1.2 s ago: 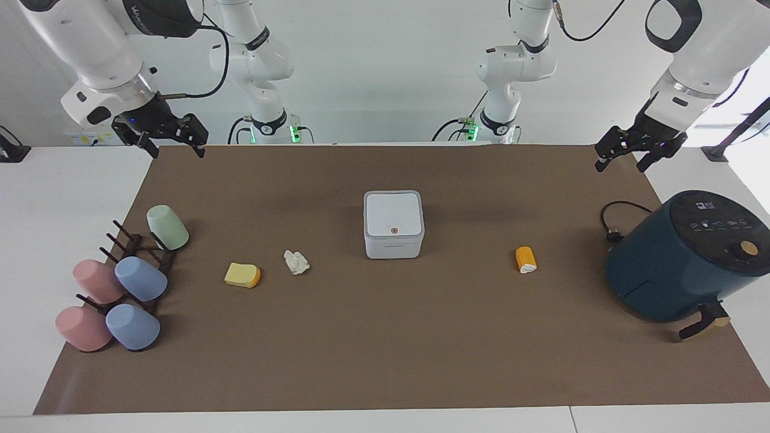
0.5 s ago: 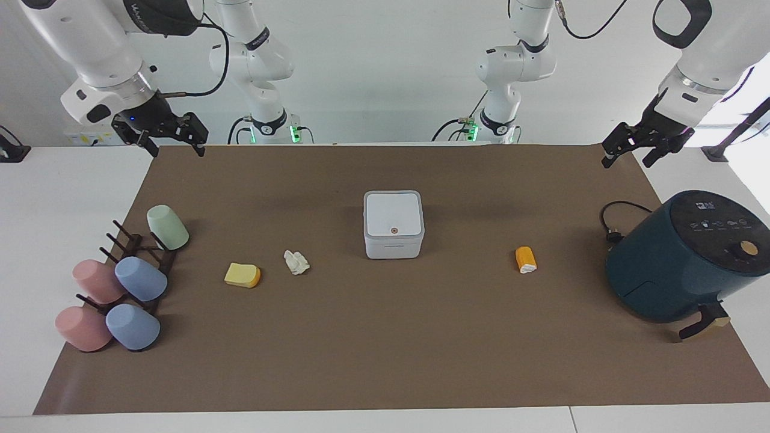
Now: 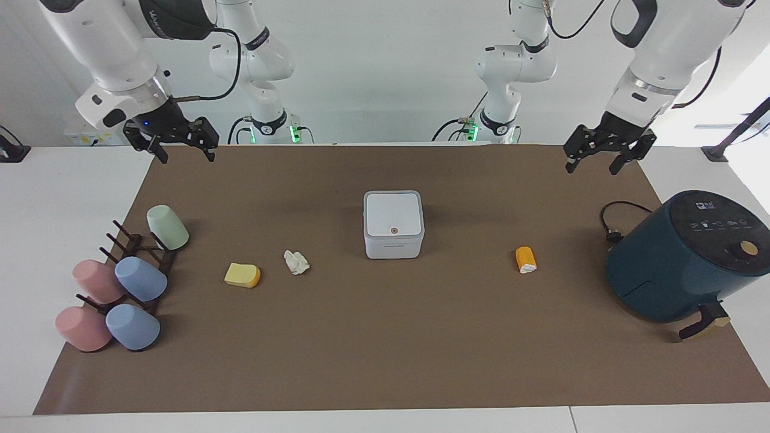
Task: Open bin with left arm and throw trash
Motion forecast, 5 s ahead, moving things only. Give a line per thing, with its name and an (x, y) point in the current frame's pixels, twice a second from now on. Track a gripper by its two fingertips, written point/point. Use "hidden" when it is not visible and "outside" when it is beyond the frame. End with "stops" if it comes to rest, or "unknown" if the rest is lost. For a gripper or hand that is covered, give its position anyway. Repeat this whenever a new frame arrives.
crumpled white paper: (296, 262) (296, 262) (296, 262) (296, 262) (296, 262) (298, 260) (298, 244) (360, 222) (397, 214) stops
robot's left gripper: (577, 169)/(617, 169) (488, 192)/(500, 193) (429, 224)/(430, 224) (401, 232)/(401, 232) (397, 232)/(398, 232) (405, 218)/(406, 218) (448, 181)/(448, 181) (499, 200)/(514, 200) (517, 233)/(549, 232) (515, 260)/(544, 261) (522, 264)/(535, 265)
robot's right gripper: (167, 160)/(209, 158) (207, 206)/(246, 201) (253, 251)/(288, 242) (275, 261)/(306, 250) (286, 260)/(302, 254) (292, 255)/(293, 255) (284, 237)/(285, 237) (366, 210)/(367, 210) (400, 205)/(403, 205) (374, 207)/(398, 208) (277, 237)/(306, 233)

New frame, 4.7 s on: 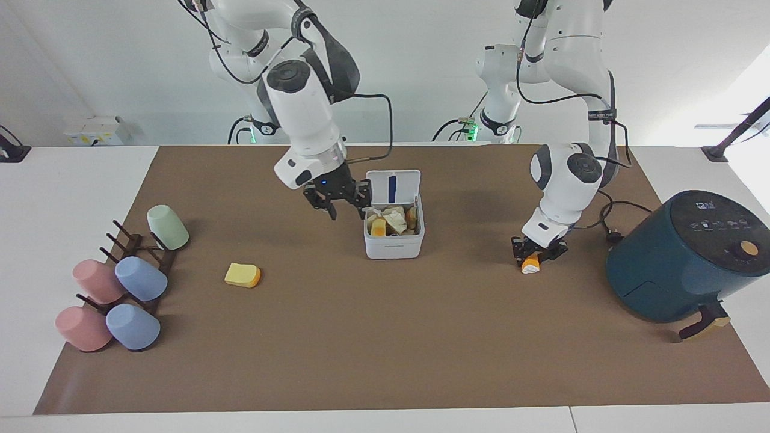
orange piece with white end: (529, 261) (527, 259) (455, 233) (411, 217) stops
yellow sponge-like piece: (243, 275) (243, 275) (243, 275) (243, 276) (245, 278) (243, 277) (268, 261) (371, 223) (401, 217) (402, 224) (402, 226)
robot's left gripper: (520, 264)/(537, 265) (513, 259)/(528, 260) (436, 235)/(451, 236) (395, 216)/(410, 218) (390, 210)/(424, 213) (477, 211)/(512, 209) (557, 209)/(592, 208) (595, 178)/(632, 177) (596, 158)/(635, 159) (598, 148)/(638, 150) (604, 149)/(644, 149)
robot's right gripper: (331, 219)/(357, 218) (256, 250)/(284, 240) (243, 263)/(270, 253) (241, 272)/(267, 269) (249, 276)/(256, 275) (247, 273)/(249, 273) (300, 245)/(302, 245) (388, 218)/(389, 218) (405, 215)/(415, 216) (361, 214)/(396, 217) (239, 209)/(280, 209)

